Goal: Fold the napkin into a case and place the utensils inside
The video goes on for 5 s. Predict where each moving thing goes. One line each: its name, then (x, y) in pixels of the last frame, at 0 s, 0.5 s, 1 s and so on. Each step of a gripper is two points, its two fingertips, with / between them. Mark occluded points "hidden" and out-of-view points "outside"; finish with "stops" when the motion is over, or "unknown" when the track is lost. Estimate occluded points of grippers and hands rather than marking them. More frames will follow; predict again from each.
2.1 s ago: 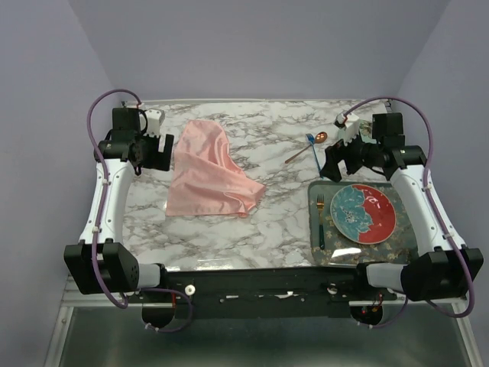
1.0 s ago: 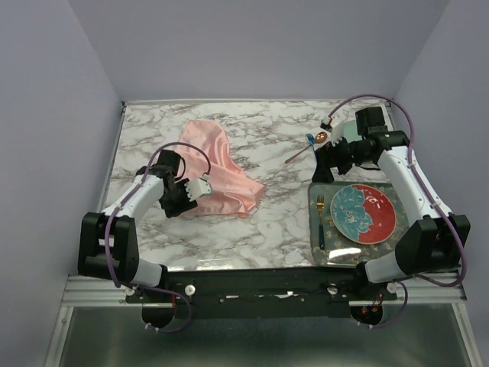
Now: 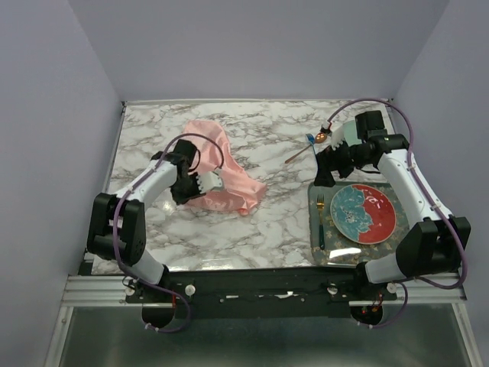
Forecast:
pink cloth napkin: (215, 174) (232, 184) (222, 166) (220, 177) (220, 177) (220, 177) (217, 171) (208, 151) (201, 152) (204, 185) (211, 208)
robot's left gripper: (184, 204)/(184, 204) (256, 154)/(256, 154) (157, 103)/(157, 103) (150, 156)/(150, 156) (155, 158)/(155, 158) (155, 157)/(155, 157) (152, 155)/(152, 155) (129, 102)/(129, 102) (104, 119)/(104, 119) (88, 158)/(88, 158) (127, 129)/(127, 129)
robot's right gripper: (315, 183)/(329, 170) (313, 176)/(328, 162) (310, 177)/(323, 163) (271, 197)/(276, 188) (250, 203)/(254, 192) (250, 209)/(254, 198) (257, 197)/(257, 197) (261, 104)/(261, 104) (292, 109)/(292, 109) (299, 134)/(299, 134) (276, 126)/(276, 126)

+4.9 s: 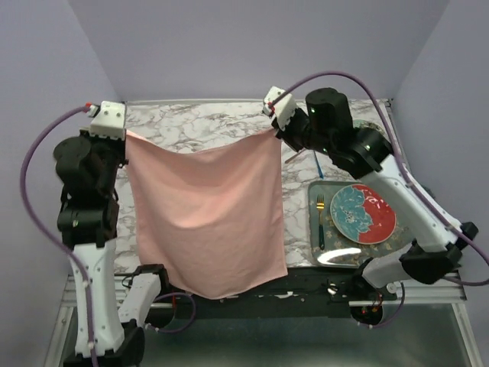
pink cloth napkin: (209, 214) (215, 190) (215, 175) (215, 175) (215, 175) (214, 178) (212, 180) (213, 184) stops
robot's left gripper: (114, 128)/(114, 128) (148, 128)/(148, 128) (144, 121)/(164, 124) (152, 151)/(167, 154) (164, 197)/(166, 197) (156, 204)/(160, 205) (153, 228)/(157, 230) (145, 233)/(148, 235) (138, 222)/(150, 229) (135, 134)/(153, 135) (141, 125)/(155, 123)
robot's right gripper: (278, 128)/(278, 128) (254, 124)/(254, 124) (262, 125)/(278, 109) (266, 154)/(275, 141) (272, 196)/(276, 189) (273, 211)/(276, 203) (280, 233)/(282, 227) (279, 237)/(280, 232) (273, 235)/(275, 224) (272, 131)/(282, 125) (275, 128)/(287, 124)

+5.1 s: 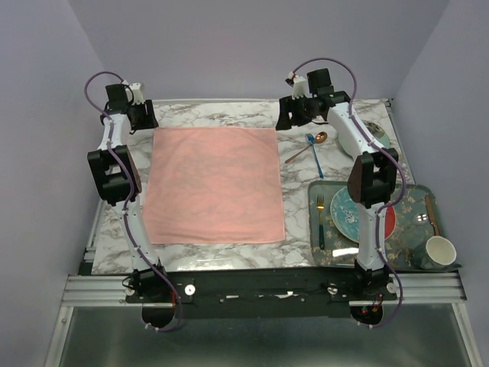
pink cloth napkin: (214, 187) (214, 187) (214, 187) (214, 187) (216, 193) (213, 208) stops
robot's left gripper: (143, 126)/(156, 125) (147, 125)/(159, 125) (156, 128)/(158, 129) (163, 130)/(163, 130) (166, 154)/(166, 154) (158, 209)/(158, 209) (156, 207)/(156, 207) (156, 207)/(156, 207) (155, 203)/(155, 203) (154, 204)/(154, 204) (150, 196)/(150, 196)
robot's right gripper: (275, 129)/(288, 125) (276, 132)/(288, 128) (276, 133)/(289, 128) (277, 135)/(289, 130) (282, 142)/(293, 135) (293, 166)/(301, 161) (274, 137)/(284, 135) (249, 131)/(258, 137) (240, 131)/(248, 138) (243, 136)/(247, 139) (247, 134)/(247, 134)

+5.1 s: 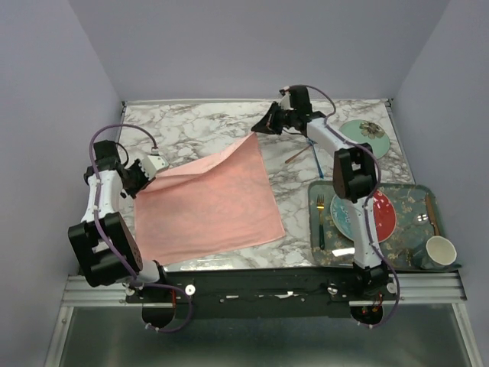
pink cloth napkin: (213, 208) (212, 209) (221, 193) (222, 194) (222, 206) (222, 210) (222, 211) (222, 210) (222, 209) (221, 208) (221, 201)
robot's left gripper: (146, 187)/(146, 187) (147, 185)/(147, 185) (151, 149)/(151, 149) (151, 147)/(151, 147) (156, 197)/(156, 197) (154, 211)/(154, 211) (155, 228)/(155, 228) (147, 214)/(151, 224) (144, 206)/(150, 215) (159, 222)/(162, 225) (162, 208)/(163, 209)
robot's right gripper: (252, 131)/(252, 131) (268, 162)/(268, 162) (279, 119)/(279, 119) (282, 137)/(282, 137) (288, 190)/(288, 190) (288, 210)/(288, 210) (288, 219)/(288, 219) (287, 222)/(296, 221) (285, 210)/(292, 207) (281, 217)/(287, 216) (276, 192)/(280, 191)

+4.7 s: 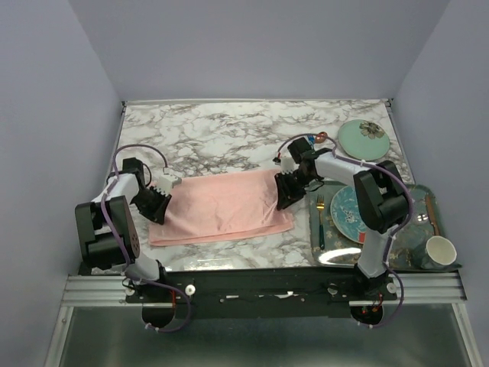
pink cloth napkin: (221, 207) (220, 197) (220, 190) stops
robot's left gripper: (161, 221)/(163, 223) (160, 196)/(164, 198) (151, 163)/(173, 177) (151, 196)/(159, 196) (144, 206)/(151, 205) (148, 217)/(155, 216) (150, 221)/(157, 220) (153, 220)/(155, 220) stops
robot's right gripper: (279, 208)/(283, 207) (275, 186)/(280, 184) (276, 154)/(295, 140) (281, 190)/(297, 185) (284, 197)/(298, 196) (286, 200)/(298, 200) (285, 202)/(296, 203) (285, 202)/(296, 202) (287, 201)/(296, 202) (287, 198)/(292, 199) (289, 198)/(289, 198)

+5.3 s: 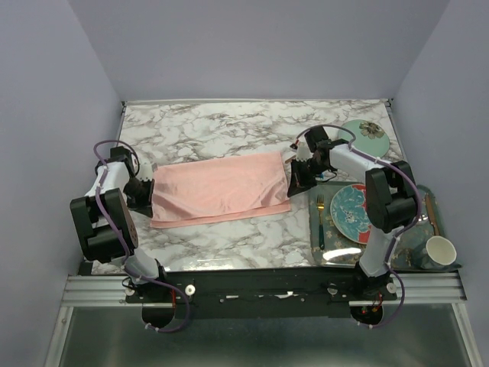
robot's left gripper: (152, 215)/(152, 215) (148, 214)/(148, 214) (148, 219)/(148, 219) (148, 221)/(148, 221) (129, 183)/(153, 189) (153, 123)/(177, 133) (199, 147)/(214, 143) (214, 155)/(221, 144) (213, 159)/(220, 147) (202, 160)/(207, 148) (186, 165)/(191, 154)
robot's right gripper: (288, 195)/(288, 195) (289, 198)/(289, 198) (291, 203)/(291, 203) (290, 204)/(291, 204) (285, 178)/(300, 172) (267, 104)/(282, 93) (246, 133)/(254, 137) (231, 146)/(239, 156) (229, 149)/(237, 160) (234, 154)/(244, 166) (234, 153)/(244, 166)

